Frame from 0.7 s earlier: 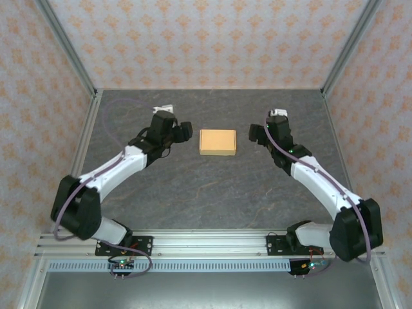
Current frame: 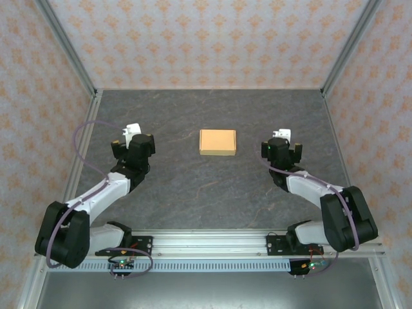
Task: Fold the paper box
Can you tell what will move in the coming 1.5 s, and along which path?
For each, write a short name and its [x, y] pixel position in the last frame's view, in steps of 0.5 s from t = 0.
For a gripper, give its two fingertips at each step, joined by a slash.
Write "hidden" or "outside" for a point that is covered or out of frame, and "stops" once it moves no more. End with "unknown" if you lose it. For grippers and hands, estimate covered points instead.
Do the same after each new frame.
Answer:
robot's left gripper: [119, 142]/[144, 137] [118, 149]/[141, 146] [125, 145]/[147, 143] [126, 144]/[148, 143]

